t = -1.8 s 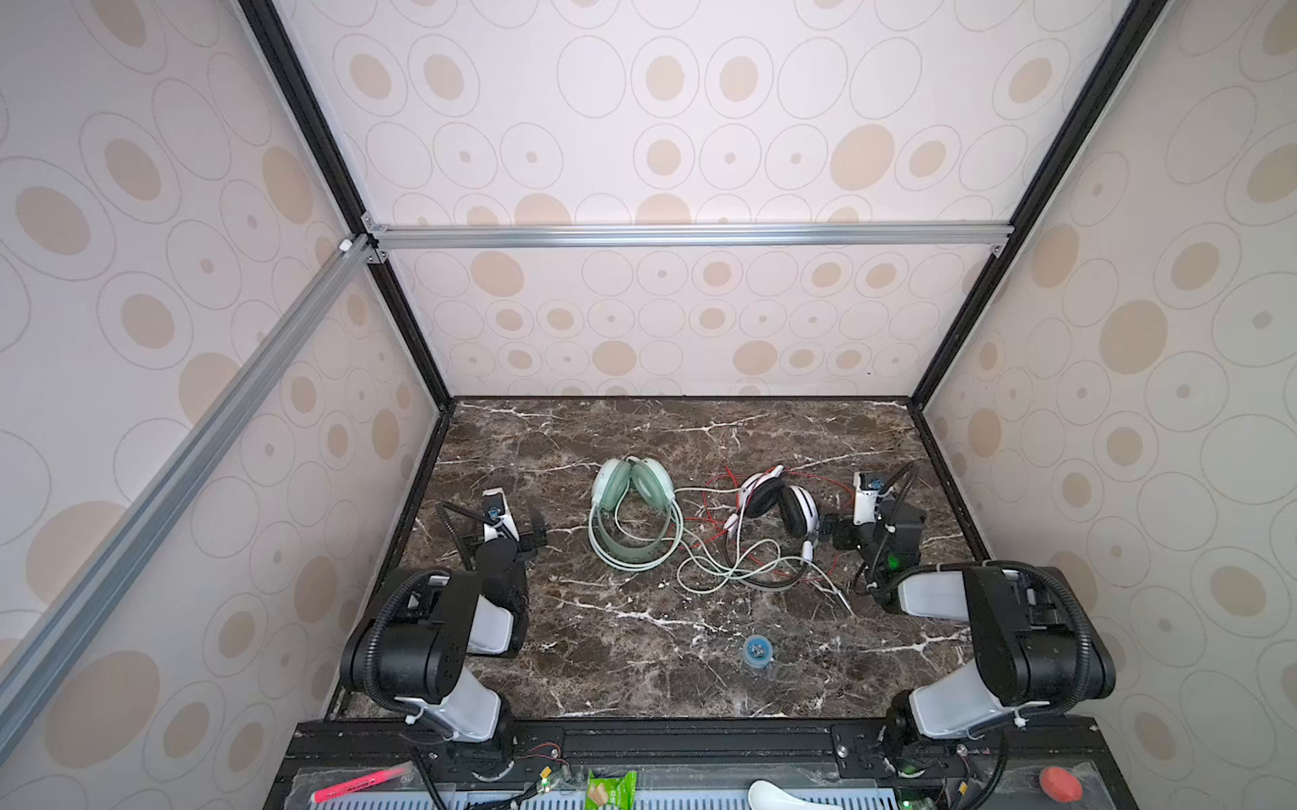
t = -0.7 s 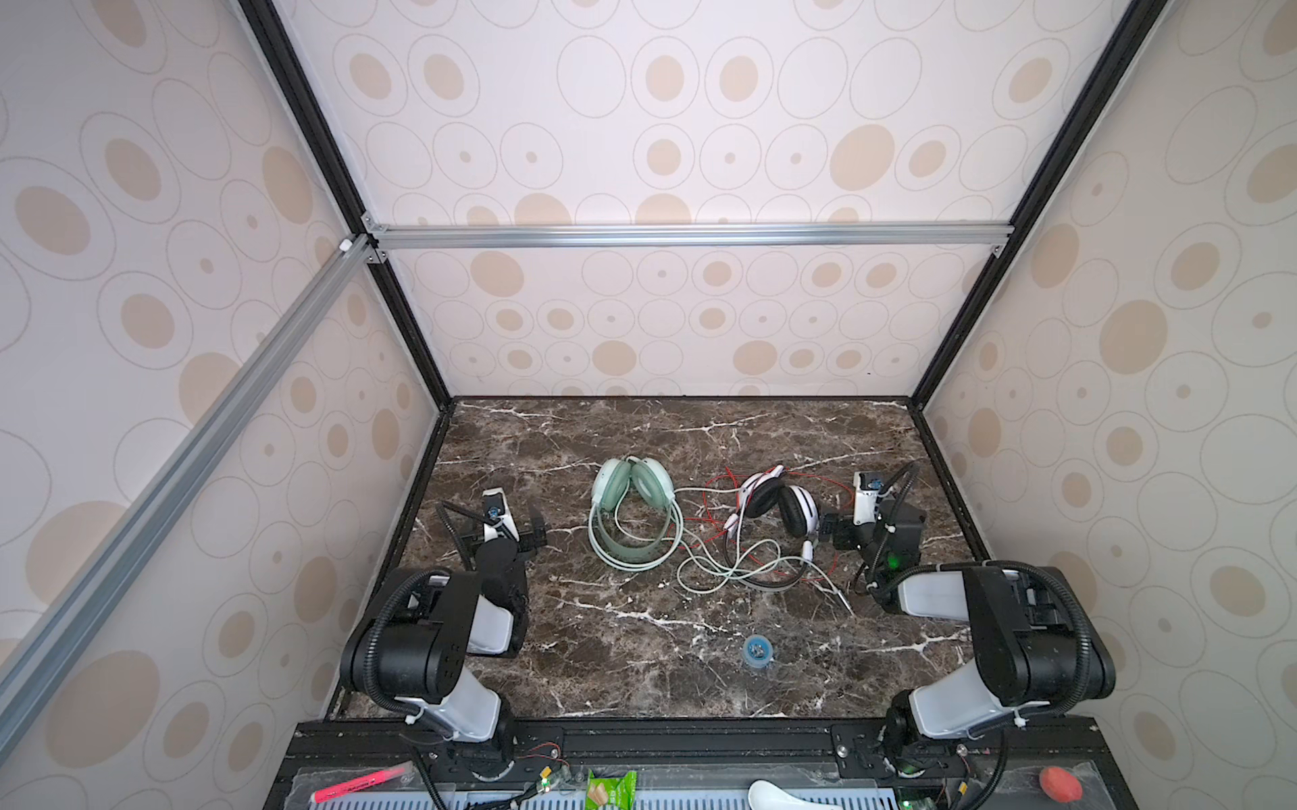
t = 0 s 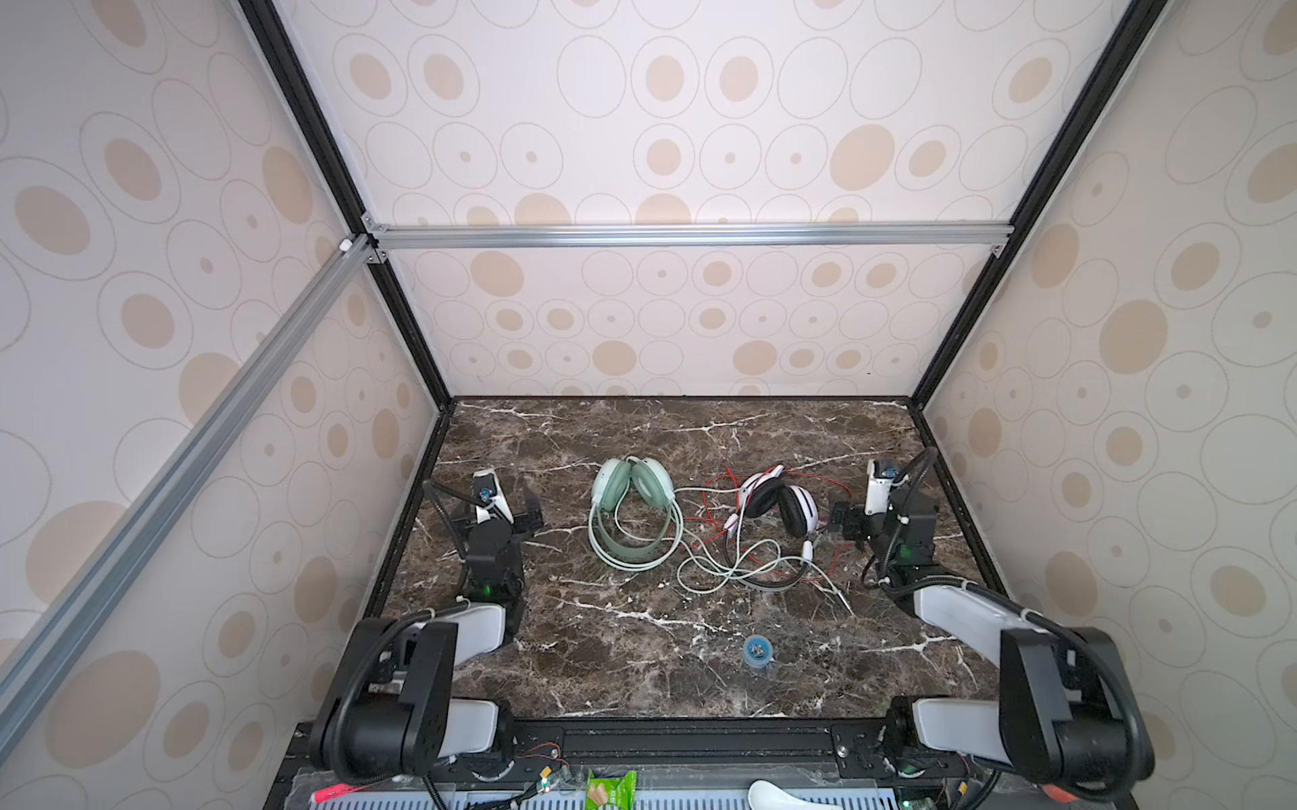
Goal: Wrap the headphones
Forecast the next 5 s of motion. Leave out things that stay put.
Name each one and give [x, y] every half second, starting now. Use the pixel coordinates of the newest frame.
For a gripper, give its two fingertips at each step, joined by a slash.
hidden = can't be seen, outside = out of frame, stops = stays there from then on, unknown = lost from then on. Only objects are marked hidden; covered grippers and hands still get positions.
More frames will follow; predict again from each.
robot's left gripper: [471, 496]/[522, 483] [489, 506]/[537, 489] [566, 516]/[607, 491] [593, 562]/[627, 528] [606, 557]/[628, 535] [596, 540]/[599, 538] [599, 501]/[601, 501] [574, 493]/[618, 494] [584, 542]/[625, 518] [586, 547]/[615, 525] [593, 539]/[609, 527]
robot's right gripper: [831, 494]/[880, 494] [832, 461]/[883, 471] [789, 465]/[840, 464] [756, 473]/[803, 460] [758, 470]/[805, 455] [764, 458]/[810, 444] [766, 465]/[807, 453] [764, 458]/[805, 445] stops

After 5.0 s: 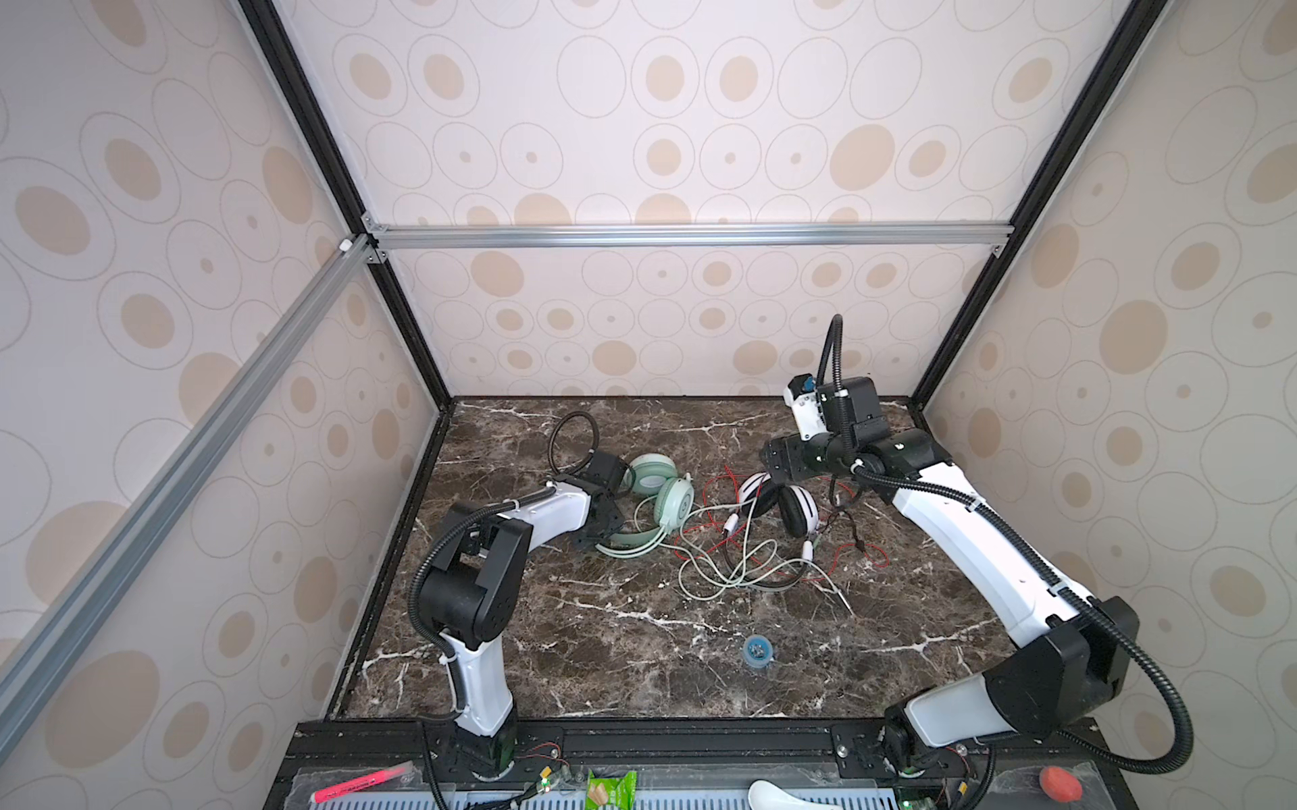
mint green headphones: [644, 502] [642, 487] [642, 442] [643, 389] [646, 424] [663, 473] [673, 496] [673, 500] [673, 503] stops
robot's left gripper: [593, 539]/[609, 527] [588, 525]/[589, 524] [569, 426]/[571, 425] [566, 378]/[568, 378] [563, 382]/[565, 382] [623, 427]/[624, 428] [630, 434]/[632, 435] [629, 441]/[630, 442] stops
robot's right gripper: [762, 455]/[805, 443] [766, 454]/[808, 441] [743, 448]/[778, 432] [751, 440]/[778, 423] [744, 386]/[765, 375] [682, 407]/[695, 400] [670, 445]/[682, 441] [670, 450]/[680, 447] [679, 443]/[699, 436] [675, 443]/[695, 437] [663, 454]/[671, 453]

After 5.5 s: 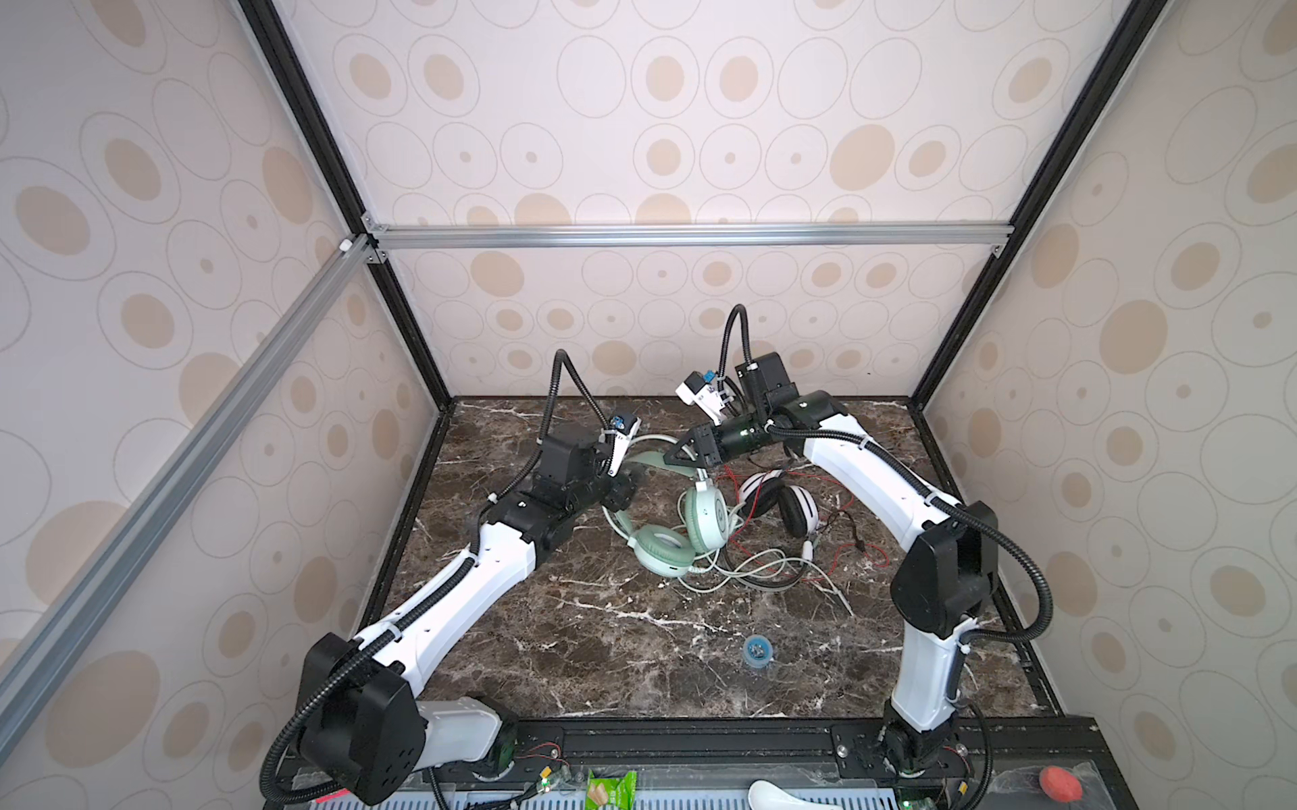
mint green headphones: [673, 516] [683, 486] [670, 505] [654, 531] [640, 548] [631, 554] [622, 561] stops
robot's left gripper: [613, 449]/[647, 469] [565, 487]/[610, 482] [535, 501]/[568, 476] [527, 507]/[559, 480] [523, 512]/[555, 484] [515, 521]/[550, 494] [505, 526]/[544, 499] [535, 542]/[575, 518] [543, 567]/[586, 545] [548, 567]/[581, 556] [557, 559]/[576, 554]
robot's right gripper: [665, 460]/[670, 459] [668, 442]/[677, 437] [643, 478]/[651, 469] [624, 517]/[632, 505] [608, 570]/[626, 537] [595, 582]/[622, 535] [601, 536]/[636, 496] [642, 498]/[684, 470] [671, 499]/[715, 474] stops

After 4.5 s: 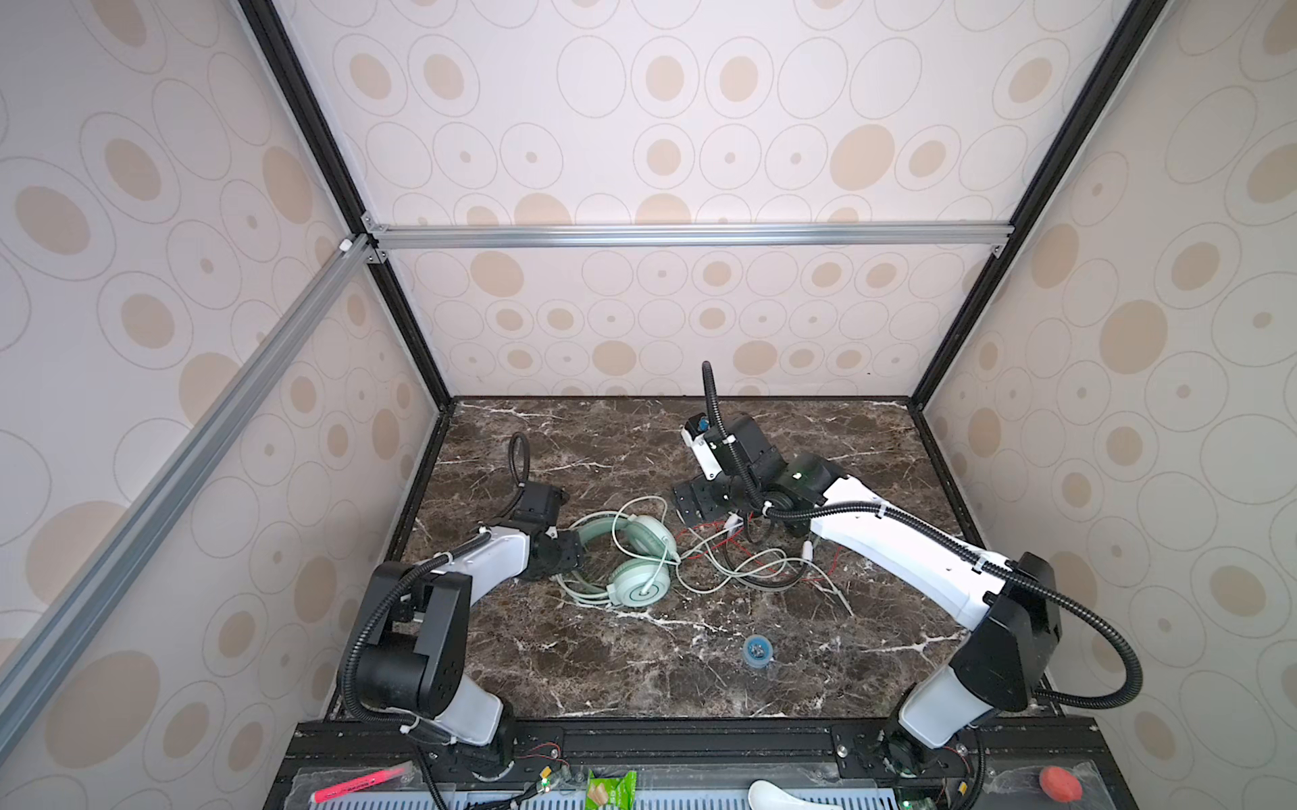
mint green headphones: [618, 563] [619, 558] [620, 553] [616, 543] [614, 506] [609, 487] [603, 484] [601, 484] [600, 477] [603, 465] [604, 462]
robot's left gripper: [548, 567]/[581, 556] [557, 559]/[576, 554] [563, 553]/[565, 553] [556, 531]/[558, 531] [546, 481]/[548, 481] [540, 458]/[542, 458] [532, 451]/[534, 451] [530, 448]/[532, 449] [526, 435]/[528, 436] stops
robot's right gripper: [674, 499]/[718, 475] [677, 496]/[722, 472] [678, 494]/[723, 471] [685, 491]/[727, 466] [666, 474]/[703, 446] [662, 478]/[695, 448] [662, 481]/[691, 448] [671, 477]/[698, 447] [674, 487]/[697, 455] [663, 498]/[680, 475] [669, 495]/[677, 486]

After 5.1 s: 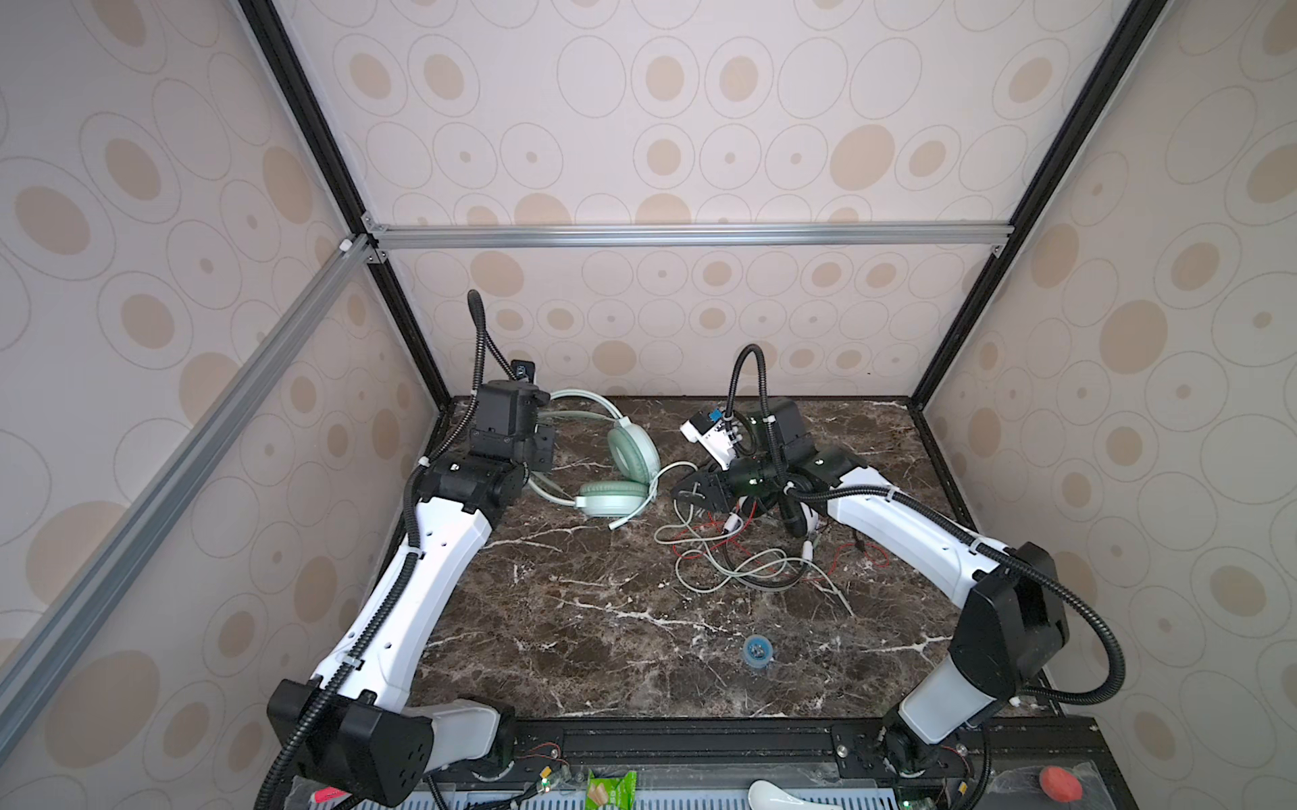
mint green headphones: [604, 462] [606, 476] [619, 503] [632, 525] [642, 524] [651, 512] [655, 502] [655, 498] [657, 502] [659, 498] [659, 486]
robot's left gripper: [526, 428]/[528, 428] [530, 442]/[532, 442] [556, 462]/[558, 463] [572, 476]/[574, 477] [579, 474]/[581, 474] [582, 472]/[584, 472] [588, 467]/[589, 467] [590, 465]/[591, 465] [591, 471]/[592, 471] [592, 466]/[594, 466] [594, 453]/[595, 453]
robot's right gripper: [672, 493]/[678, 486] [677, 465]/[677, 464] [662, 451]/[664, 447] [656, 448]/[667, 432] [668, 445]/[685, 430] [710, 454]/[734, 429] [703, 486]/[720, 460] [692, 465]/[700, 454] [689, 435]/[693, 430] [686, 440]/[697, 428] [677, 456]/[695, 439]

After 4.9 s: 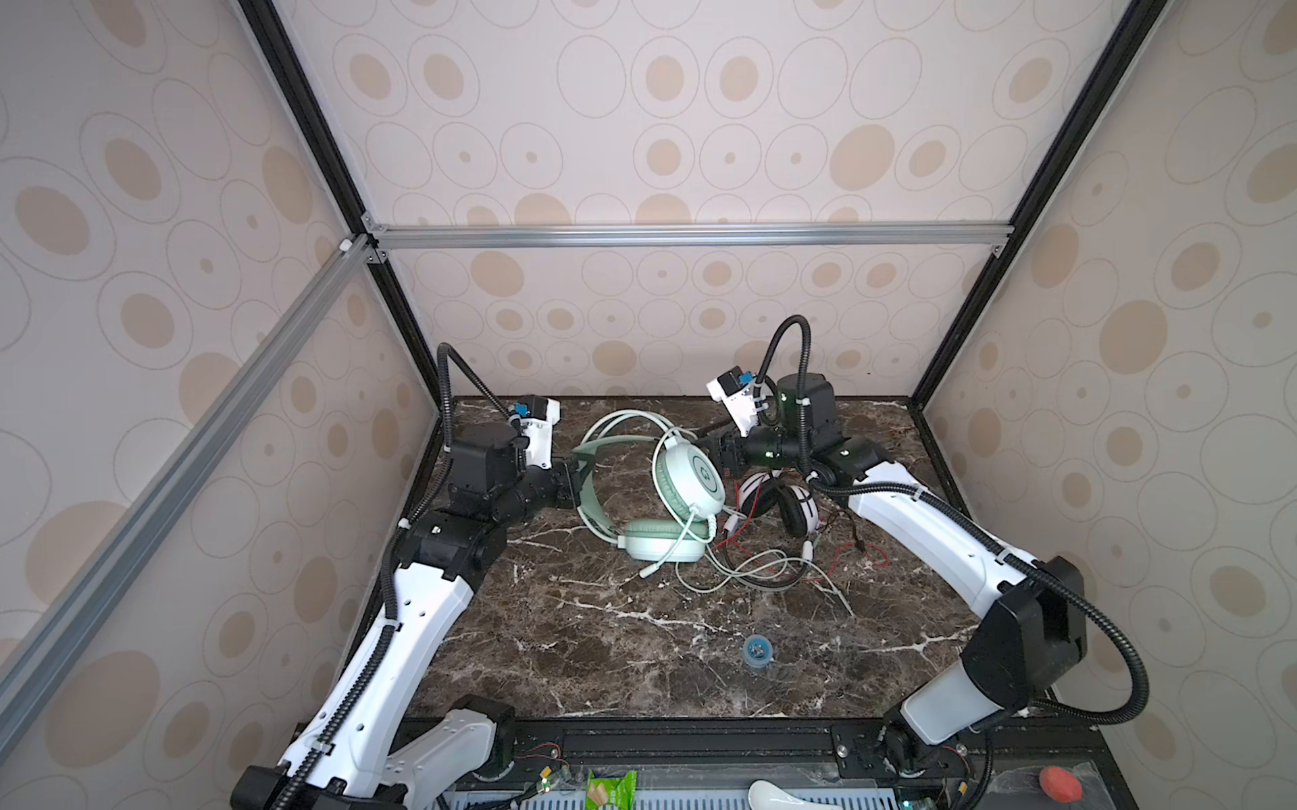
mint green headphones: [659, 492] [660, 463] [657, 439] [650, 413] [640, 386] [634, 381] [626, 393] [618, 419] [624, 443] [624, 454] [624, 464]
robot's left gripper: [594, 459]/[596, 459] [595, 430]/[597, 430] [594, 417]/[596, 417] [586, 402]/[587, 402] [575, 396]/[576, 395] [567, 399]/[568, 398] [558, 414]/[559, 413] [552, 438]/[554, 437] [561, 449]/[562, 449] stops
robot's right gripper: [679, 453]/[696, 436] [674, 461]/[691, 447] [670, 481]/[686, 471] [678, 489]/[681, 487] [675, 505]/[676, 505] [663, 533]/[663, 533] [655, 543]/[655, 542] [649, 541]/[649, 540] [635, 521]/[635, 520] [631, 509]/[632, 509] [637, 506]/[638, 506]

